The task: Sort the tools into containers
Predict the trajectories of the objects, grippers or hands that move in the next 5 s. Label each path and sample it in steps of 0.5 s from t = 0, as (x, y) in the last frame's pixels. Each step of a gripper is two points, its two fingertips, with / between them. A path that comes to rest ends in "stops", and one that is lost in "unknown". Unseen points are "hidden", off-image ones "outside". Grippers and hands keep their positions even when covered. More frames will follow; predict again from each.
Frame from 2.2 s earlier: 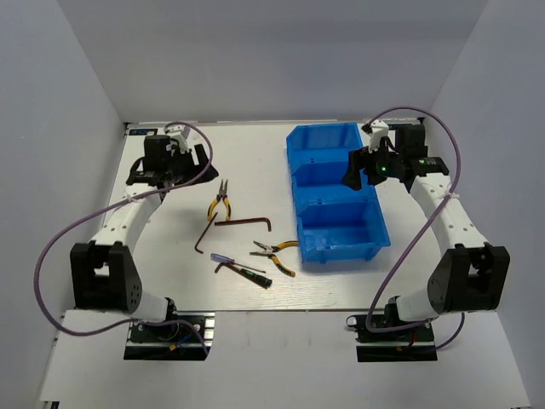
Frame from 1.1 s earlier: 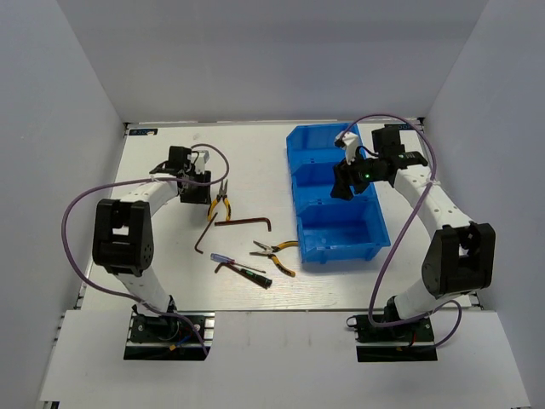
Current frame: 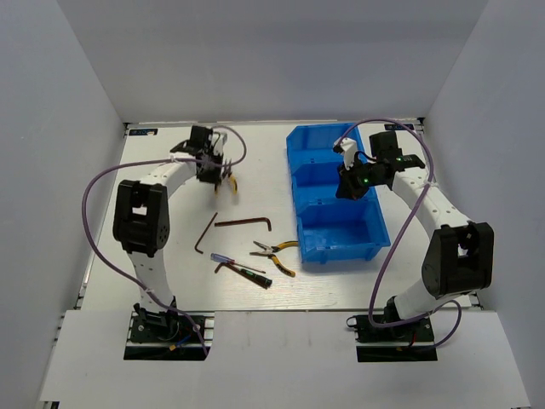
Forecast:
yellow needle-nose pliers: (227, 177) (286, 140) (320, 135) hidden hidden hidden hidden hidden hidden hidden hidden
yellow and black combination pliers: (276, 255) (276, 255) (276, 255) (276, 255) (276, 255) (276, 255) (275, 253) (257, 233) (260, 191) (321, 138) (328, 151)
robot's left gripper: (218, 182)/(220, 183) (281, 129)/(283, 129) (309, 135)/(311, 135) (310, 141)/(312, 141) (267, 151)/(285, 152) (211, 220)/(227, 217) (207, 225)/(224, 221) (205, 236)/(218, 231) (216, 249)/(220, 247) (215, 256)/(223, 252) (212, 261)/(225, 252)
robot's right gripper: (337, 195)/(337, 195) (346, 194)/(346, 194) (348, 195)/(348, 195) (348, 196)/(348, 196) (316, 207)/(321, 190) (286, 241)/(283, 230) (279, 248)/(276, 237) (269, 245)/(269, 244) (255, 183)/(255, 181) (345, 121)/(346, 120) (337, 144)/(339, 139)

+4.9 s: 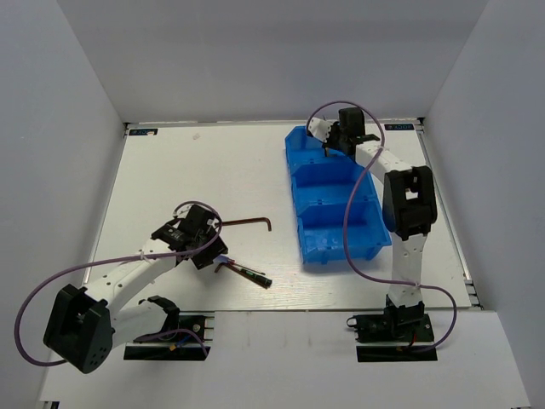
blue-handled screwdriver: (232, 262) (234, 262) (238, 253) (238, 253) (238, 253) (238, 251) (238, 241) (273, 185) (306, 158) (327, 178) (324, 189)
robot's left gripper: (212, 261)/(225, 252) (214, 263)/(224, 256) (215, 258)/(221, 255) (223, 236)/(234, 229) (224, 238)/(234, 233) (222, 248)/(230, 244) (231, 235)/(234, 233) (261, 166)/(264, 164) (292, 144)/(294, 142) (314, 162)/(316, 160) (313, 170)/(324, 161)
robot's right gripper: (339, 139)/(340, 137) (336, 141)/(343, 125) (332, 149)/(339, 138) (313, 199)/(313, 197) (309, 200)/(310, 196) (308, 202)/(309, 197) (309, 203)/(309, 202) (328, 192)/(328, 192) (351, 190)/(351, 190) (355, 189)/(355, 189) (344, 195)/(347, 193)

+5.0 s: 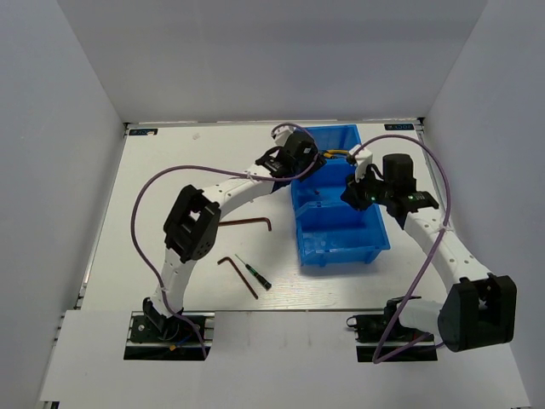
black and green screwdriver: (255, 274) (255, 274) (255, 274) (255, 274) (255, 275) (258, 270) (269, 219) (289, 180) (323, 173) (318, 201) (318, 201)
medium brown hex key: (239, 275) (239, 275) (239, 275) (239, 275) (239, 275) (239, 275) (239, 275) (239, 275) (239, 275) (240, 275) (252, 259)
robot's left gripper: (313, 168)/(324, 161) (243, 182)/(256, 176) (197, 249)/(215, 241) (181, 262)/(198, 253) (176, 266)/(193, 258) (193, 261)/(204, 255) (217, 259)/(220, 258) (235, 264)/(239, 261) (235, 271)/(242, 265) (238, 274)/(241, 272) (245, 265)/(246, 265)
robot's right gripper: (342, 196)/(344, 194) (297, 227)/(297, 226) (261, 274)/(263, 268) (255, 276)/(260, 269) (253, 279)/(257, 272) (259, 267)/(259, 267) (269, 219)/(270, 218) (302, 174)/(303, 172) (329, 184)/(334, 172) (331, 182)/(338, 168) (331, 184)/(339, 171)

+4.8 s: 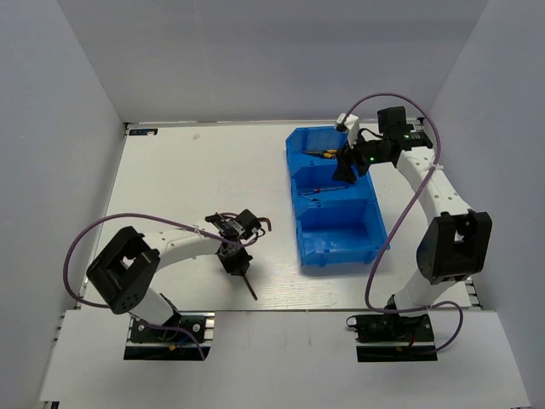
medium brown hex key: (242, 275) (273, 224) (312, 211) (340, 232) (345, 244) (345, 244) hidden (345, 244) stops
robot's left gripper: (242, 273)/(243, 272) (273, 218)/(274, 218) (321, 203)/(322, 203) (329, 204)/(340, 211) (230, 202)/(250, 198) (187, 252)/(207, 240) (184, 256)/(206, 247) (185, 252)/(208, 243) (187, 256)/(209, 248) stops
robot's right gripper: (332, 178)/(340, 165) (334, 186)/(334, 186) (350, 179)/(350, 179) (355, 178)/(360, 173) (301, 204)/(302, 197) (255, 222)/(257, 212) (250, 227)/(251, 217) (256, 235)/(254, 225) (245, 211)/(243, 201) (250, 223)/(246, 212) (252, 219)/(249, 210)

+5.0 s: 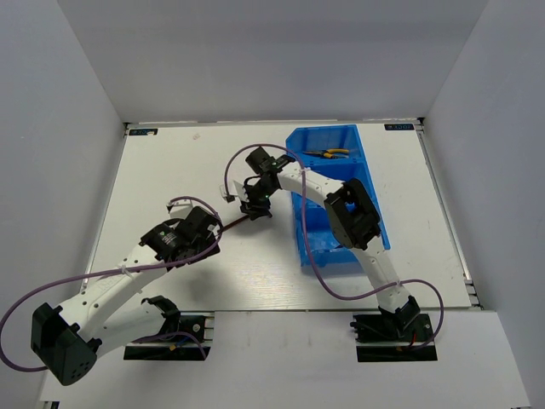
medium brown hex key: (345, 244) (345, 244) (345, 244) (344, 244) (344, 244) (343, 244) (333, 246) (328, 247) stops
large brown hex key: (244, 219) (250, 227) (247, 225) (265, 223) (298, 233) (329, 242) (331, 238) stops
thin brown hex key: (205, 233) (205, 233) (205, 233) (205, 233) (205, 233) (205, 233) (205, 228) (215, 225) (252, 199) (299, 204) (328, 234)
robot's left gripper: (189, 256)/(211, 248) (188, 260)/(210, 252) (188, 261)/(209, 254) (191, 254)/(211, 249) (191, 247)/(211, 242) (188, 236)/(204, 235) (200, 228)/(205, 228) (213, 222)/(214, 222) (251, 197)/(252, 197) (314, 192)/(315, 192) (336, 224)/(343, 229)
robot's right gripper: (252, 219)/(249, 209) (260, 227)/(260, 226) (256, 223)/(255, 223) (287, 210)/(287, 209) (327, 216)/(327, 215) (343, 238)/(342, 227) (342, 228)/(342, 217) (340, 221)/(341, 210) (338, 218)/(340, 208) (356, 183)/(356, 183) (366, 181)/(367, 181)

